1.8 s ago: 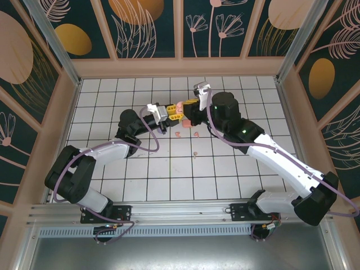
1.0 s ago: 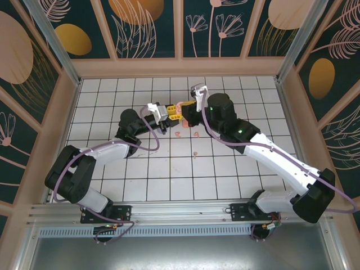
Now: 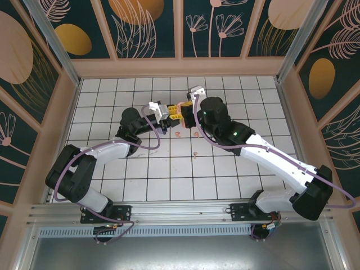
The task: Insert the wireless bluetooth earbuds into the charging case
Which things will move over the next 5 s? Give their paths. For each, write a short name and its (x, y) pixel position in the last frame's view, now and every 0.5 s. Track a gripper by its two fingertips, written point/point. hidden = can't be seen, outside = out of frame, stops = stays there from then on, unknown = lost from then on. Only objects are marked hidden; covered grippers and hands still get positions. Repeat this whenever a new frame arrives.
round pink charging case: (182, 107) (182, 107) (180, 105) (182, 104) (175, 104) (168, 104) (165, 103) stops
pale pink earbud: hidden hidden hidden (181, 106) (174, 106) (167, 106) (164, 106) stops
robot's left gripper: (183, 110)/(184, 114) (182, 110)/(184, 114) (183, 108)/(184, 112) (182, 106)/(184, 110) (178, 105)/(180, 109) (169, 105)/(172, 108) (166, 105)/(169, 108) stops
robot's right gripper: (183, 106)/(185, 105) (181, 107)/(182, 106) (174, 108)/(187, 102) (193, 90)/(208, 89) (200, 110)/(213, 114) (195, 143)/(206, 146) (192, 148)/(200, 150) (192, 151)/(199, 152) stops

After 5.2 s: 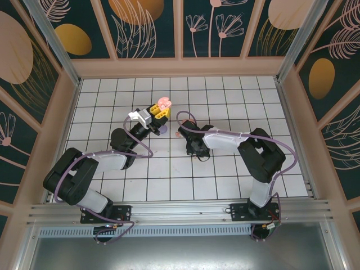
round pink charging case: (164, 103) (165, 103) (168, 103) (173, 103) (176, 103) stops
pale pink earbud: (164, 106) (164, 106) (168, 106) (172, 106) (175, 106) (175, 105) (175, 105) hidden hidden hidden hidden
robot's left gripper: (166, 105)/(168, 108) (166, 104)/(169, 108) (169, 105)/(172, 108) (174, 106)/(177, 109) (177, 104)/(179, 108) stops
robot's right gripper: (195, 152)/(198, 153) (195, 148)/(197, 148) (198, 118)/(201, 118) (198, 90)/(201, 90) (185, 90)/(188, 90) (180, 92)/(183, 92) (179, 96)/(182, 95) (179, 97)/(182, 97) (179, 99)/(181, 98) (177, 101)/(180, 100) (175, 100)/(187, 100)

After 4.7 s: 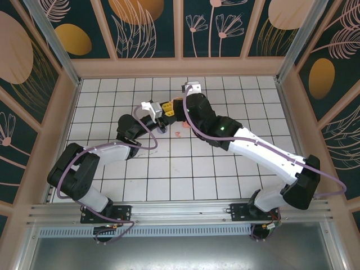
round pink charging case: (177, 103) (178, 104) (178, 105) (179, 106) (179, 110) (178, 114) (172, 136) (161, 142) stops
robot's left gripper: (178, 105)/(180, 109) (178, 103)/(180, 107) (179, 104)/(180, 108) (180, 108)/(182, 112) (183, 111)/(184, 115) (178, 114)/(180, 116) (172, 137)/(174, 138) (161, 145)/(163, 144) (155, 143)/(162, 141) (139, 132)/(155, 130) (130, 113)/(148, 110)
robot's right gripper: (177, 101)/(182, 101) (174, 99)/(188, 99) (187, 83)/(194, 83) (176, 91)/(176, 91) (188, 107)/(189, 107) (203, 118)/(212, 121) (203, 122)/(212, 125) (202, 122)/(211, 125) (202, 122)/(211, 125) (200, 118)/(210, 122) (189, 114)/(203, 117)

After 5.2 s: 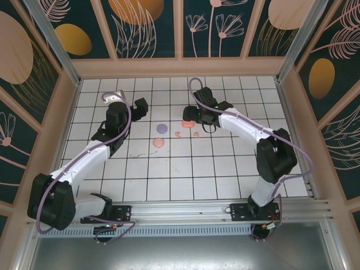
rectangular coral charging case: (188, 123) (188, 123) (188, 123) (188, 123) (187, 124) (186, 125) (190, 119) (197, 110) (203, 103) (204, 99) (202, 96)
robot's left gripper: (123, 107)/(141, 100) (119, 100)/(137, 92) (116, 93)/(134, 83) (116, 96)/(134, 86) (116, 99)/(133, 88) (126, 96)/(143, 89) (139, 94)/(155, 91) (149, 95)/(163, 95) (162, 103)/(175, 103) (168, 104)/(179, 104) (170, 104)/(181, 104)
robot's right gripper: (188, 115)/(202, 117) (183, 115)/(197, 116) (183, 120)/(196, 121) (182, 121)/(195, 122) (182, 122)/(192, 122) (182, 122)/(191, 122) (185, 116)/(194, 117) (194, 103)/(203, 106) (202, 99)/(211, 103) (202, 92)/(210, 98) (200, 88)/(208, 94)

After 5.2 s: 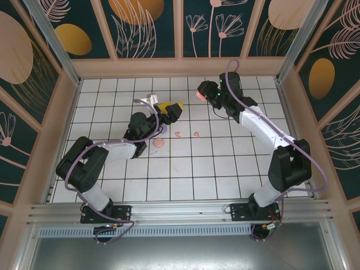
rectangular coral charging case: (201, 96) (198, 96) (192, 96) (189, 97) (189, 97) (189, 97) (189, 97) (194, 103) (196, 106) (198, 108) (199, 110)
robot's left gripper: (171, 103)/(181, 103) (177, 102)/(186, 102) (182, 100)/(190, 100) (185, 100)/(192, 100) (188, 98)/(193, 98) (190, 98)/(192, 98) (190, 98)/(192, 98) (193, 105)/(195, 106) (199, 114)/(200, 115) stops
robot's right gripper: (201, 88)/(207, 95) (197, 88)/(203, 95) (191, 89)/(197, 97) (188, 90)/(194, 98) (188, 91)/(193, 98) (188, 90)/(194, 98) (193, 83)/(201, 93) (212, 95)/(222, 102) (204, 108)/(214, 108) (202, 112)/(211, 111) (210, 112)/(218, 113)

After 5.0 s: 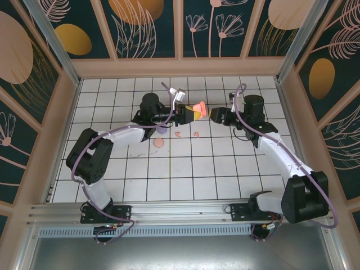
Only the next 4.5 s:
rectangular coral charging case: (199, 110) (196, 107) (194, 105) (194, 105) (193, 105) (195, 104) (198, 101) (201, 100) (203, 107) (195, 111)
robot's left gripper: (199, 112)/(200, 114) (197, 110)/(198, 112) (193, 107)/(194, 108) (194, 108)/(195, 110) (195, 108)/(195, 110) (194, 108)/(195, 109) (192, 104)/(195, 108) (180, 99)/(186, 106) (183, 99)/(187, 108) (184, 106)/(187, 113)
robot's right gripper: (210, 112)/(218, 113) (212, 110)/(220, 111) (213, 112)/(220, 115) (203, 111)/(208, 112) (198, 107)/(202, 108) (199, 107)/(199, 107) (200, 106)/(200, 106) (207, 101)/(207, 101) (210, 108)/(210, 108) (202, 110)/(203, 110)

